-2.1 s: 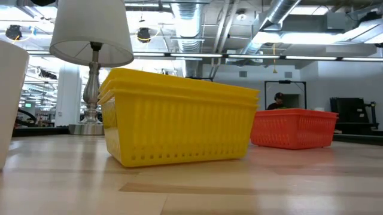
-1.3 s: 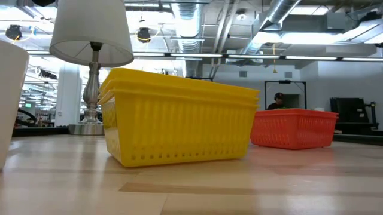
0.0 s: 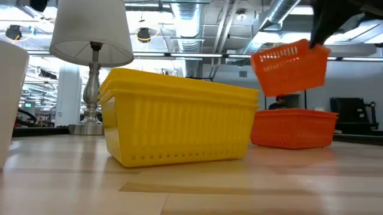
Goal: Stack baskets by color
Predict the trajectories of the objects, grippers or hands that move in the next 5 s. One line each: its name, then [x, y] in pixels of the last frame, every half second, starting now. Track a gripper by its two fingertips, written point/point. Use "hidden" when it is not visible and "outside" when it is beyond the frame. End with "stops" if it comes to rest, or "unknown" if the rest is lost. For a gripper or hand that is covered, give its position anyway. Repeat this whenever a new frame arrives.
red plastic basket: [291, 67] [295, 64] [300, 61] [302, 60] [297, 68] [292, 75] [296, 90] [297, 97] [296, 105] [296, 109] [297, 116]
robot's right gripper: [312, 48]/[312, 49] [300, 50]/[300, 50] [286, 63]/[287, 63] [321, 38]/[321, 38] [286, 23]/[285, 23] [281, 60]/[281, 60] [282, 76]/[282, 76] [286, 79]/[283, 79] [288, 78]/[284, 79] [288, 77]/[277, 80] [287, 80]/[275, 85]

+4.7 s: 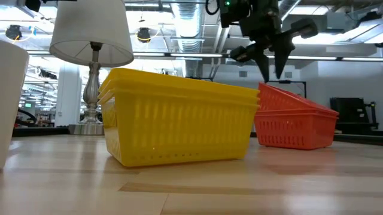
red plastic basket: [296, 109] [297, 123] stops
white plastic bin: [9, 105] [9, 105] [9, 105] [9, 105] [9, 105] [7, 60] [32, 80] [42, 111] [47, 115] [51, 114] [61, 114]
stack of yellow baskets: [178, 117] [178, 117] [178, 117] [178, 117] [178, 117] [178, 117] [180, 117] [185, 117] [189, 117] [191, 117] [193, 118]
robot's left gripper: outside outside outside outside outside outside outside [33, 73]/[53, 66] outside outside outside/[25, 125]
robot's right gripper: [280, 78]/[268, 82] [284, 88]/[273, 91] [260, 70]/[256, 73] [239, 39]/[239, 45] [243, 21]/[240, 28] [252, 11]/[248, 19] [237, 11]/[234, 18] outside stops

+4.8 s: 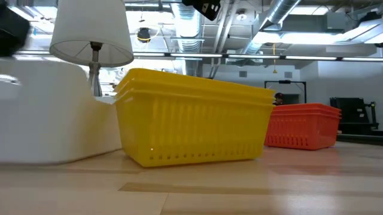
white plastic bin: [54, 113] [72, 115] [90, 117] [107, 110] [115, 71] [127, 43] [151, 66] [174, 88] [189, 102] hidden hidden
robot's left gripper: outside [48, 123]/[68, 124] [42, 90]/[55, 84] [40, 61]/[56, 45] [56, 29]/[70, 8] [71, 8]/outside [71, 11]/outside [71, 12]/outside [71, 12]/outside [72, 12]/outside [60, 11]/outside
robot's right gripper: outside/[184, 2] [170, 14]/[168, 19] [152, 88]/[140, 84] [152, 129]/[142, 122] [140, 116]/[140, 116] [145, 56]/[145, 56] [184, 78]/[184, 78] [182, 93]/[182, 93] [176, 93]/[176, 93] [174, 91]/[180, 92] outside/[217, 0]

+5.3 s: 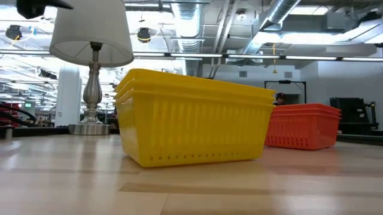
robot's left gripper: [72, 9]/outside outside outside outside outside outside outside outside [28, 4]/outside [60, 24]/outside [80, 38]/[52, 18]
robot's right gripper: outside outside outside outside outside outside outside outside outside [326, 17]/[308, 30] [321, 24]/[305, 35]

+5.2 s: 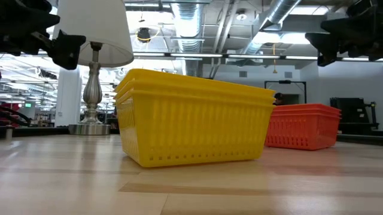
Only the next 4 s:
robot's right gripper: [320, 25]/[304, 37] [320, 30]/[304, 42] [320, 41]/[304, 51] stops

